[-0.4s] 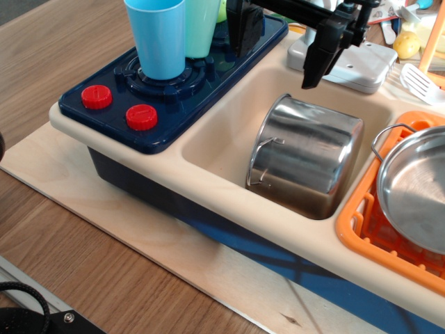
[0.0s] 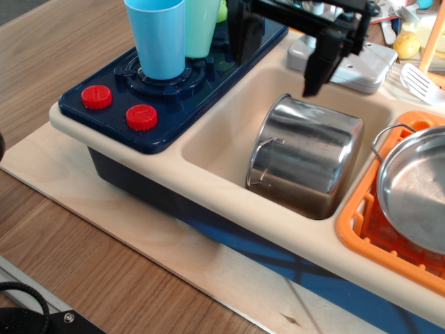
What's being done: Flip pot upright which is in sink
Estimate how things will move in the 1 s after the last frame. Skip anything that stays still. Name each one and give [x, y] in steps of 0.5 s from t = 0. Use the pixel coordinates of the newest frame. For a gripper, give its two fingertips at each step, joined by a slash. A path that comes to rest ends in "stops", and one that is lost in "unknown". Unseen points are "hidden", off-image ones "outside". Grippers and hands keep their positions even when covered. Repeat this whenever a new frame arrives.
black robot gripper: [241, 65]/[309, 96] [259, 97]/[326, 92] [276, 143]/[342, 126]

